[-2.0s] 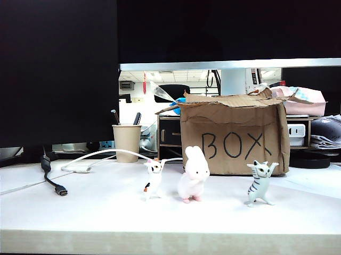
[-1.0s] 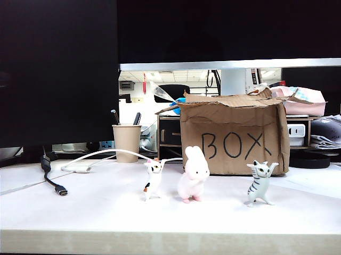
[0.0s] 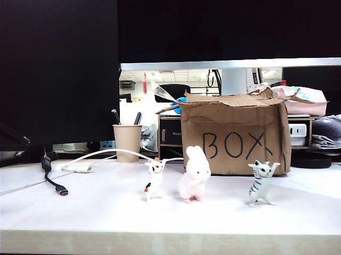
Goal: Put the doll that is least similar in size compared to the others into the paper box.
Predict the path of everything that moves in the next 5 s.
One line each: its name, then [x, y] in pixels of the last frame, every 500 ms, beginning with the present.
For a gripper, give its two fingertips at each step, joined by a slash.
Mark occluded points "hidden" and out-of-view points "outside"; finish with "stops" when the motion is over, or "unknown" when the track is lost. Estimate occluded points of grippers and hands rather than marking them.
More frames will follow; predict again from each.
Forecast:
pink rabbit doll: [194, 176] [194, 176] [194, 176] [194, 176] [194, 176] [194, 176] [194, 176] [194, 176] [210, 174] [241, 178] [255, 183]
gray striped cat doll: [261, 183] [261, 183] [261, 183] [261, 183] [261, 183] [261, 183] [261, 183] [261, 183] [262, 183] [269, 183] [282, 184]
robot's right gripper: outside outside [210, 101]/[213, 102] [172, 141]/[219, 147] [162, 140]/[205, 138] [171, 176]/[213, 166] [167, 195]/[209, 182] [181, 186]/[199, 180] [193, 163]/[207, 160] [190, 88]/[205, 88] [198, 107]/[231, 105]

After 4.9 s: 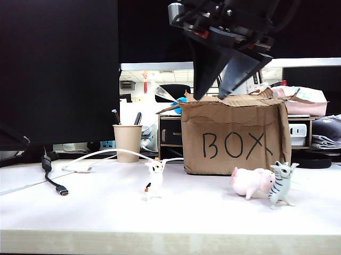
pink rabbit doll: [255, 183] [255, 183] [255, 183] [255, 183] [255, 183] [254, 185] [253, 186] [237, 157] [215, 76] [213, 58] [215, 61]
robot's left gripper: [31, 146]/[31, 146] [31, 146]/[31, 146] [31, 146]/[31, 146] [31, 146]/[31, 146] [31, 146]/[31, 146] [31, 146]/[31, 146] [31, 146]/[31, 146] [31, 146]/[31, 146] [24, 76]/[24, 76] outside outside
robot's right gripper: [197, 99]/[222, 98] [215, 166]/[248, 155] [233, 188]/[264, 170] [236, 186]/[260, 174] [239, 186]/[257, 178] [245, 198]/[258, 191] [246, 197]/[255, 192] [223, 180]/[233, 177] [203, 81]/[214, 84] [206, 50]/[217, 51] [210, 72]/[224, 71]

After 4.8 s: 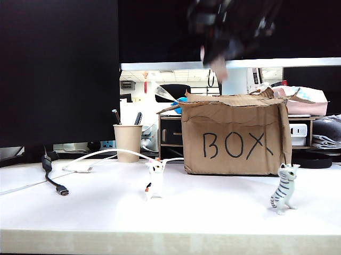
robot's right gripper: [205, 64]/[216, 64] [206, 71]/[241, 65] [235, 5]/[237, 5] outside outside outside outside outside outside outside outside

